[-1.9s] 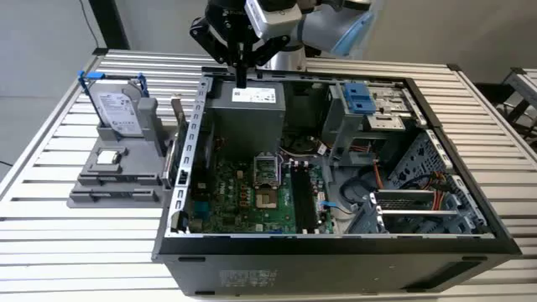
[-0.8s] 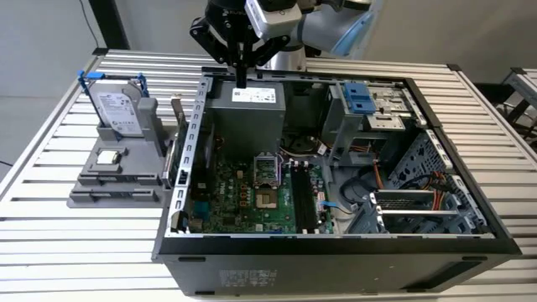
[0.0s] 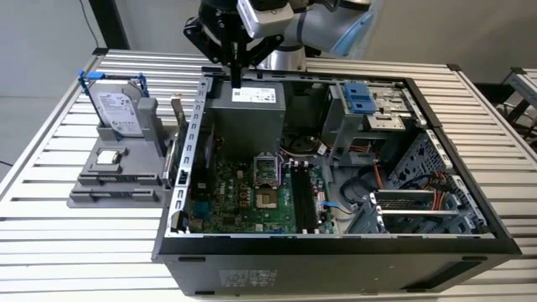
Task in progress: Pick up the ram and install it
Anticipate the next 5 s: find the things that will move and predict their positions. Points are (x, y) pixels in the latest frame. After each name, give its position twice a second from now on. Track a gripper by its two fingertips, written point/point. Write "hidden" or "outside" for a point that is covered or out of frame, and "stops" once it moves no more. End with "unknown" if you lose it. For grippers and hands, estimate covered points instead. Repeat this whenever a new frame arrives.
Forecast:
gripper: (237, 84)/(237, 84) (229, 84)/(229, 84) (222, 84)/(222, 84) (216, 83)/(216, 83) (211, 83)/(211, 83) (206, 83)/(206, 83) (200, 83)/(200, 83) (194, 83)/(194, 83) (186, 83)/(186, 83) (177, 82)/(177, 82) (169, 82)/(169, 82)

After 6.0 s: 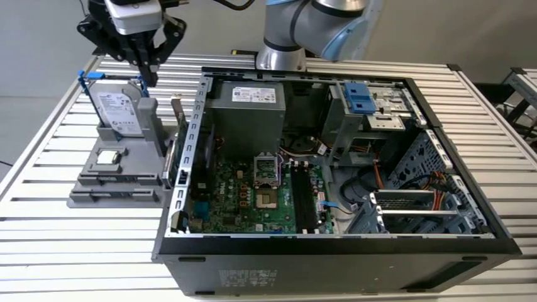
gripper: (153, 82)/(153, 82) (146, 82)/(146, 82) (138, 82)/(138, 82) (130, 82)/(130, 82) (122, 82)/(122, 82) (113, 81)/(113, 81) (105, 81)/(105, 81) (97, 81)/(97, 81) (88, 81)/(88, 81) (82, 81)/(82, 81) (79, 81)/(79, 81)

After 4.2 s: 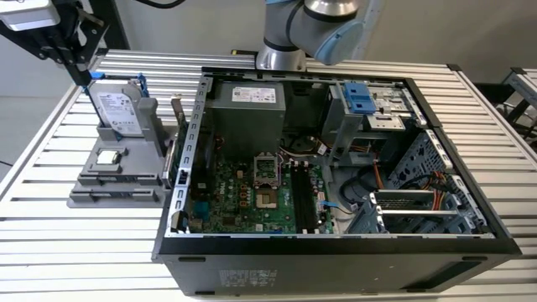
gripper: (86, 81)/(86, 81) (79, 81)/(79, 81) (79, 81)/(79, 81) (80, 81)/(80, 81) (80, 82)/(80, 82) (80, 83)/(80, 83) (80, 84)/(80, 84) (80, 85)/(80, 85) (83, 87)/(83, 87) (81, 90)/(81, 90) (80, 93)/(80, 93)

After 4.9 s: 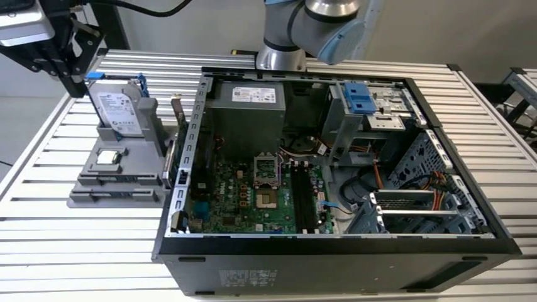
gripper: (80, 92)/(80, 92) (79, 94)/(79, 94) (78, 97)/(78, 97) (75, 101)/(75, 101) stops

